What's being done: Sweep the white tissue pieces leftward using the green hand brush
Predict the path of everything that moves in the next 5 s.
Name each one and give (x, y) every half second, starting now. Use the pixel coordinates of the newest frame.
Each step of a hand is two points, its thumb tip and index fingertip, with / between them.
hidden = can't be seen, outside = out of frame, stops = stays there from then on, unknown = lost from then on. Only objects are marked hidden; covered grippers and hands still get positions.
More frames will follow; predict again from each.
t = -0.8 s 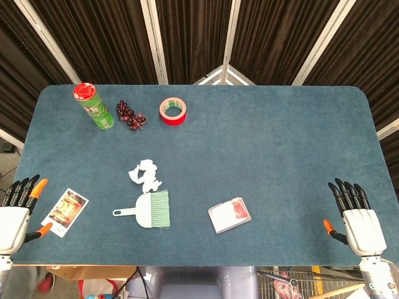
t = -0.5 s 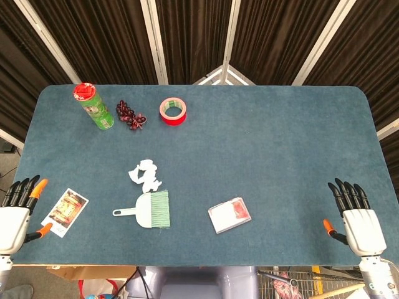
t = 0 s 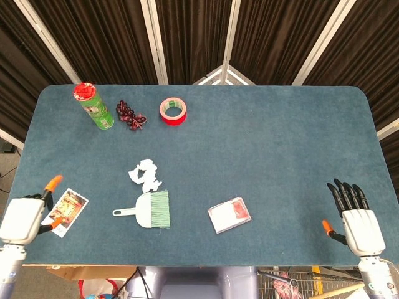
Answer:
green hand brush: (148, 210) (148, 210) (148, 210) (148, 210) (155, 198) (153, 183) (118, 170) (94, 161) (131, 168) (116, 166) (91, 155)
large white tissue piece: (151, 185) (151, 185) (151, 185) (151, 185) (151, 185) hidden (118, 189) (99, 187) (95, 187) stops
medium white tissue piece: (137, 175) (137, 175) (137, 175) (137, 175) (137, 175) hidden (128, 178) (124, 181) (123, 181) (114, 181) (108, 181)
small white tissue piece: (147, 164) (147, 164) (147, 164) (147, 164) (147, 164) (147, 164) (142, 165) (145, 164) hidden (137, 162) (141, 162)
small white tissue piece: (150, 174) (150, 174) (150, 174) (150, 174) (150, 174) hidden (143, 173) (148, 172) hidden (129, 176) (126, 181)
left robot hand: (62, 218)/(61, 176) (105, 219)/(107, 202) (121, 219)/(123, 204) (127, 215)/(128, 204) (133, 198)/(135, 190) (132, 183)/(134, 174) (98, 173)/(99, 163) (71, 165)/(71, 155) (111, 169)/(112, 160) (97, 168)/(98, 159) (70, 159)/(69, 151)

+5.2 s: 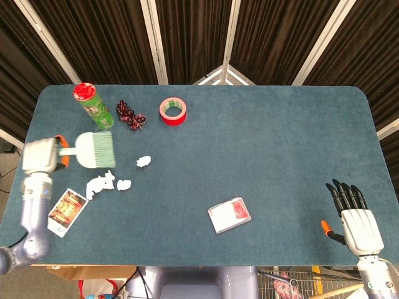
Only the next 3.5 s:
green hand brush: (90, 150) (144, 156) (127, 158) (70, 155) (103, 157) (103, 165) (82, 170) (124, 199)
small white tissue piece: (144, 161) hidden (144, 161) (123, 158) (123, 158) hidden (101, 152) (101, 152)
left robot hand: (67, 156)/(66, 147) (124, 158)/(125, 150) (107, 161)/(107, 153) (48, 160)/(47, 152) (81, 161)/(81, 153) (83, 169)/(83, 161) (58, 176)/(58, 167) (101, 201)/(103, 191)

